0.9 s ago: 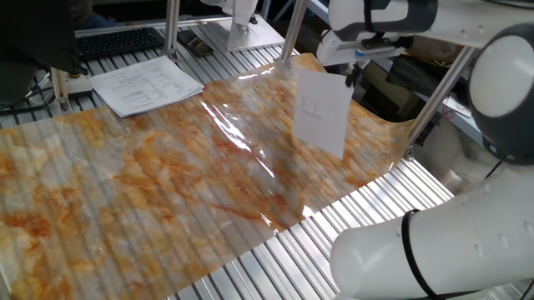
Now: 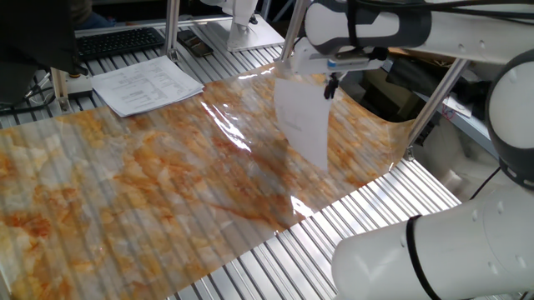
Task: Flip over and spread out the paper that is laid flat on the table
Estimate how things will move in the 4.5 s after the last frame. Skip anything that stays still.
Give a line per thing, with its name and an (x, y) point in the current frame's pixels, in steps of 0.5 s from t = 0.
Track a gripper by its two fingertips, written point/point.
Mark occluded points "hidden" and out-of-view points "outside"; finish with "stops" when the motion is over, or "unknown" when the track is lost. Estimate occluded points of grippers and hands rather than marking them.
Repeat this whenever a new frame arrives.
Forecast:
white paper sheet: (303, 121) (298, 125) (294, 128) (289, 132) (285, 136) (280, 139) (286, 152) (294, 168) stops
gripper: (330, 96)/(330, 96) (320, 103)/(320, 103) (312, 110)/(312, 110) (306, 116)/(306, 116) (303, 120)/(303, 120) (300, 123)/(300, 123) (300, 123)/(300, 123) (300, 123)/(300, 123) (316, 125)/(283, 122) (316, 124)/(285, 123)

